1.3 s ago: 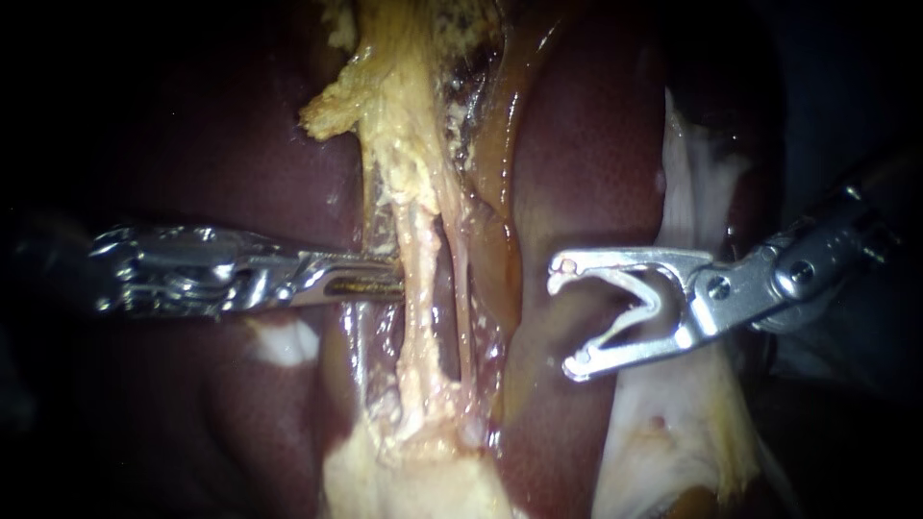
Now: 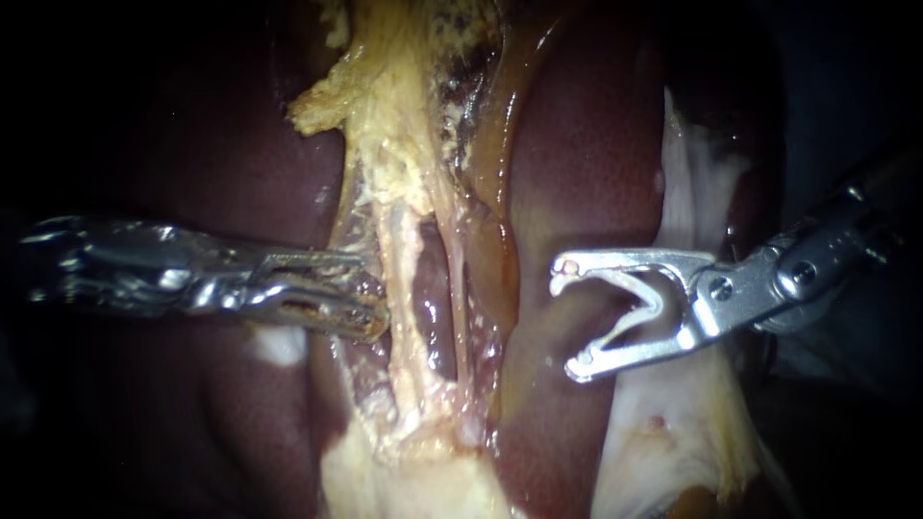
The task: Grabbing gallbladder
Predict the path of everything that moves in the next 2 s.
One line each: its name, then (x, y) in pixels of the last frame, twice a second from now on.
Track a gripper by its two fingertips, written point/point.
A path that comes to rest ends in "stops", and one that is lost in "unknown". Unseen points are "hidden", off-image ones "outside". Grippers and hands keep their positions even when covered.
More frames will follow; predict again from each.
left gripper: (375, 264)/(385, 326) (359, 184)/(385, 252) (344, 104)/(384, 178) (338, 47)/(383, 116) (369, 82)/(379, 107)

